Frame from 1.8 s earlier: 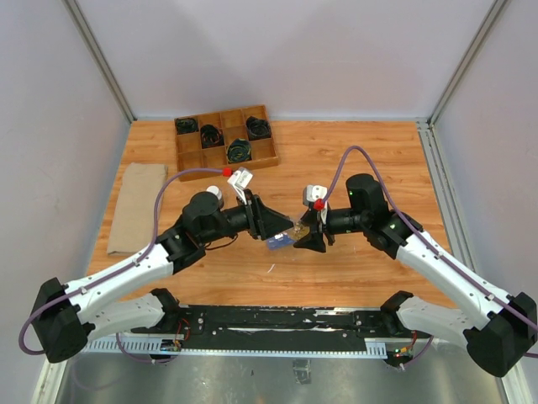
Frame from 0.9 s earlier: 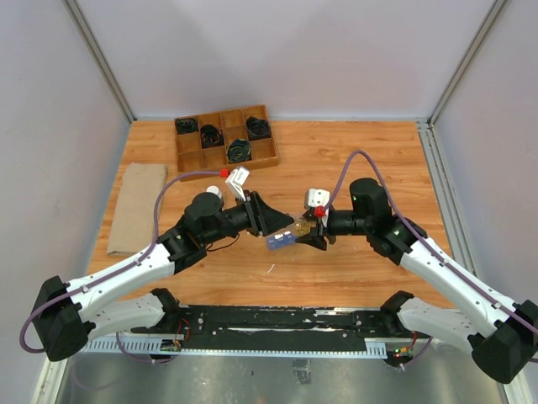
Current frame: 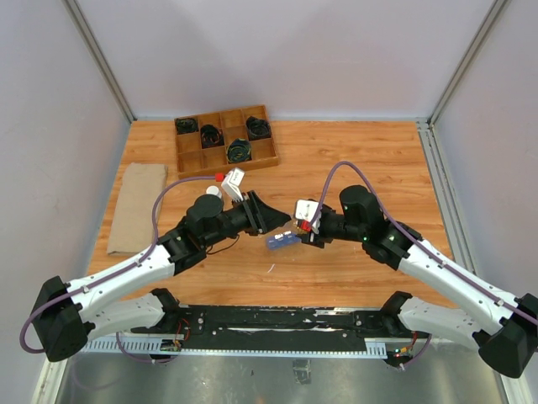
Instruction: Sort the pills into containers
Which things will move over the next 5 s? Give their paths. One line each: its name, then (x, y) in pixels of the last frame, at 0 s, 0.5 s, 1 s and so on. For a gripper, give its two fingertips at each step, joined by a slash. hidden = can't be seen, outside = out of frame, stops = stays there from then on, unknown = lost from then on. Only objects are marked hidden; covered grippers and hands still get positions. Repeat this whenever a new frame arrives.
clear bottle of yellow pills: (300, 226) (300, 226) (301, 229) (301, 231) (301, 231) (301, 231) (300, 231) (301, 221) (301, 215) stops
robot's left gripper: (282, 216)/(289, 215) (282, 216)/(289, 215) (284, 219)/(291, 220) (288, 218)/(294, 222) (291, 218)/(297, 225) (284, 210)/(297, 222) (271, 209)/(286, 226) (264, 208)/(277, 218) (276, 204)/(288, 207) (285, 204)/(294, 207) (287, 205)/(296, 208)
robot's right gripper: (295, 234)/(298, 215) (295, 234)/(298, 215) (296, 239)/(298, 220) (295, 243)/(297, 226) (296, 246)/(296, 229) (293, 244)/(293, 227) (294, 246)/(292, 228) (294, 236)/(296, 219) (297, 228)/(301, 211) stops

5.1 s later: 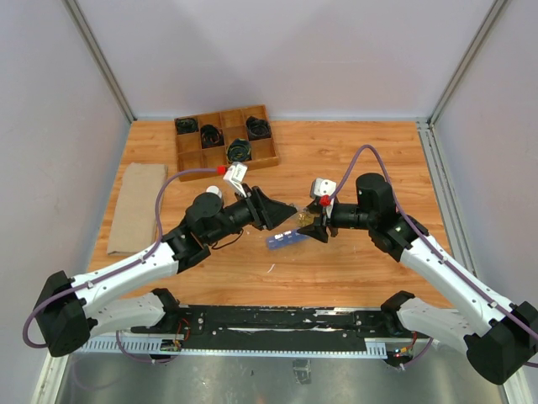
robot's left gripper: (286, 205)/(296, 208) (285, 206)/(295, 209) (287, 208)/(295, 211) (289, 210)/(297, 213) (295, 213)/(299, 223) (294, 206)/(299, 227) (276, 203)/(286, 233) (271, 206)/(281, 226) (282, 196)/(297, 201) (293, 199)/(305, 203) (295, 202)/(306, 205)
robot's right gripper: (298, 229)/(301, 212) (298, 229)/(301, 212) (297, 229)/(301, 212) (297, 230)/(301, 213) (299, 237)/(300, 220) (298, 239)/(297, 221) (298, 240)/(297, 222) (300, 231)/(302, 213) (304, 224)/(308, 206) stops

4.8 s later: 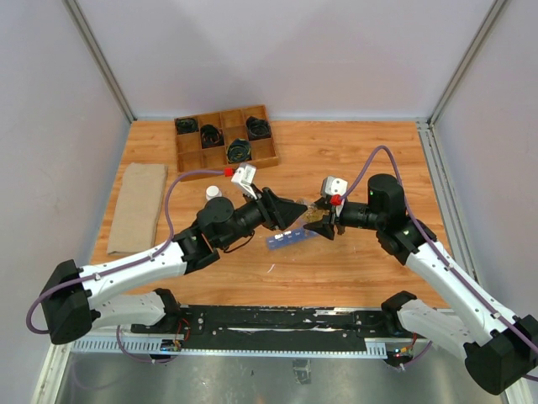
clear bottle of yellow pills: (311, 211) (311, 211) (311, 215) (308, 219) (305, 224) (305, 223) (306, 220) (306, 220) (306, 220) (306, 220) (304, 226)
robot's left gripper: (294, 202)/(306, 205) (296, 203)/(306, 206) (297, 207)/(306, 211) (293, 211)/(298, 223) (285, 197)/(298, 226) (271, 204)/(281, 231) (275, 204)/(290, 212) (287, 204)/(302, 209) (290, 208)/(302, 211) (293, 210)/(302, 213) (291, 216)/(297, 226)
robot's right gripper: (304, 224)/(309, 207) (304, 224)/(309, 207) (303, 228)/(306, 211) (298, 238)/(298, 221) (298, 240)/(296, 222) (299, 239)/(298, 220) (300, 233)/(302, 215) (300, 233)/(302, 215) (300, 233)/(302, 215) (300, 233)/(302, 216) (298, 241)/(298, 223)

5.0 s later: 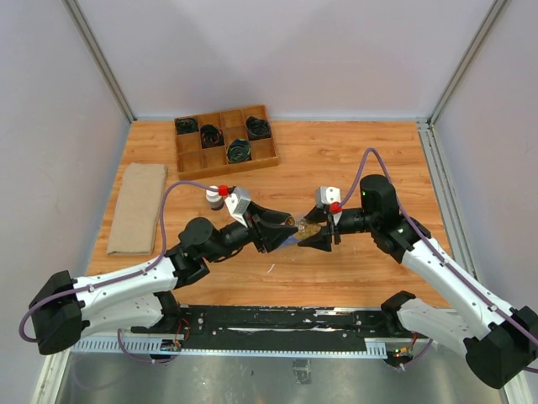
robot's left gripper: (291, 216)/(297, 226) (288, 210)/(298, 237) (272, 204)/(281, 229) (274, 216)/(286, 225) (285, 211)/(302, 213) (288, 213)/(300, 214) (291, 218)/(300, 223) (289, 220)/(294, 232) (274, 211)/(285, 238) (274, 221)/(282, 229) (285, 215)/(299, 219)

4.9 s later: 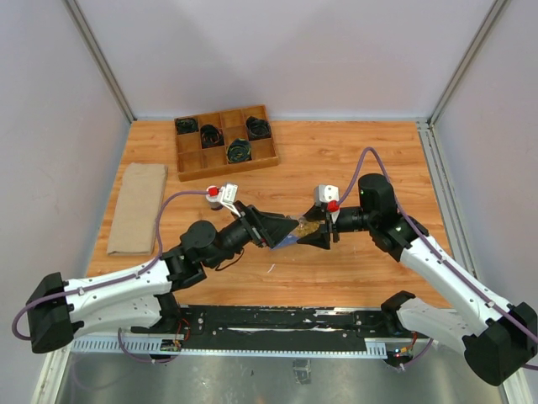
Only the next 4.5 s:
robot's left gripper: (284, 215)/(297, 219) (283, 215)/(298, 216) (283, 215)/(296, 215) (285, 216)/(295, 217) (286, 221)/(293, 226) (285, 221)/(290, 234) (268, 215)/(274, 240) (284, 218)/(297, 232) stops

